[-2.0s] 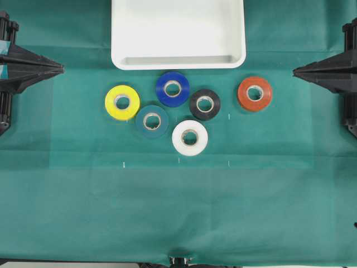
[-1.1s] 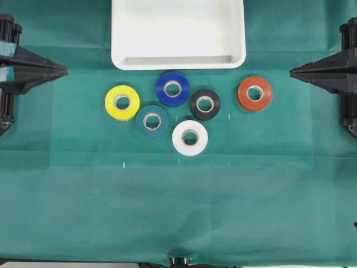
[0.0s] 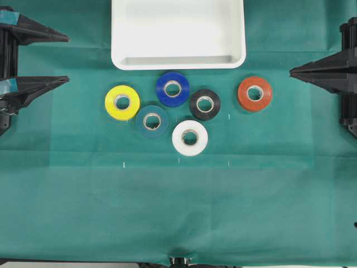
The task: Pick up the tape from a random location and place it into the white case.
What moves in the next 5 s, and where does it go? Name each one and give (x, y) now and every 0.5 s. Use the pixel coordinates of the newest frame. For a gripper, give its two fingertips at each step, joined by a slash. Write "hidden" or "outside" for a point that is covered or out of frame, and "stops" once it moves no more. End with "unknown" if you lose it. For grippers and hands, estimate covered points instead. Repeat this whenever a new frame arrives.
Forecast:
robot's left gripper: (71, 37)/(69, 88) (72, 37)/(70, 88) (105, 39)/(106, 88) (103, 40)/(104, 88) (102, 49)/(103, 95) (99, 52)/(101, 98) (100, 52)/(101, 98) (102, 54)/(104, 99) (111, 71)/(112, 112) (117, 90)/(116, 127) (121, 93)/(121, 129)
robot's right gripper: (302, 78)/(302, 75) (303, 78)/(302, 75) (302, 78)/(302, 75) (301, 78)/(301, 75) (301, 79)/(301, 76) (300, 80)/(300, 77) (299, 80)/(299, 77) (299, 80)/(299, 78) (298, 81)/(298, 79) stops

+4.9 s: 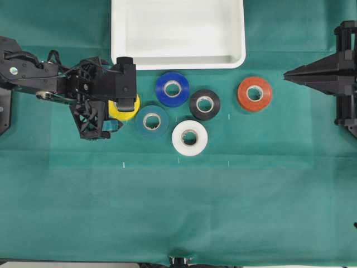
yellow tape roll: (122, 103) (122, 103) (122, 103) (123, 101) (123, 100) (121, 100) (119, 99) (117, 99) (115, 99) (114, 95) (113, 91)
robot's left gripper: (120, 93)/(120, 129) (121, 95)/(121, 131) (122, 97)/(123, 132) (122, 110)/(122, 118) (122, 110)/(122, 118) (122, 109)/(122, 118) (118, 106)/(118, 115) (117, 105)/(117, 115) (113, 107)/(112, 117) stops

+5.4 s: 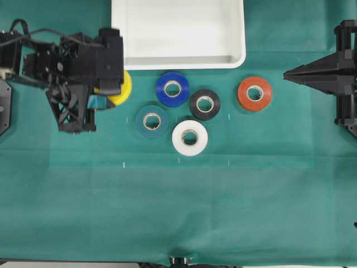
yellow tape roll: (113, 87) (106, 52) (99, 16) (132, 3) (160, 1) (172, 0) (172, 0) (172, 10) (170, 14) (169, 16) (169, 18)
robot's left gripper: (112, 95)/(112, 106) (107, 46)/(109, 56) (100, 23)/(103, 32) (136, 9)/(138, 20) (172, 5)/(174, 16) (176, 5)/(177, 16) (175, 6)/(176, 16) (175, 18)/(177, 27) (175, 21)/(176, 29) (174, 25)/(176, 33) (173, 23)/(176, 37)

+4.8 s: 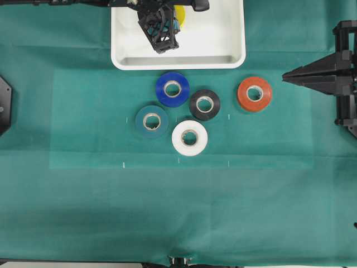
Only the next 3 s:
robot's left gripper: (174, 25)/(176, 33) (174, 15)/(180, 48) (172, 17)/(177, 48) (167, 5)/(172, 40) (164, 4)/(168, 41) (163, 0)/(168, 38) (163, 1)/(168, 39)

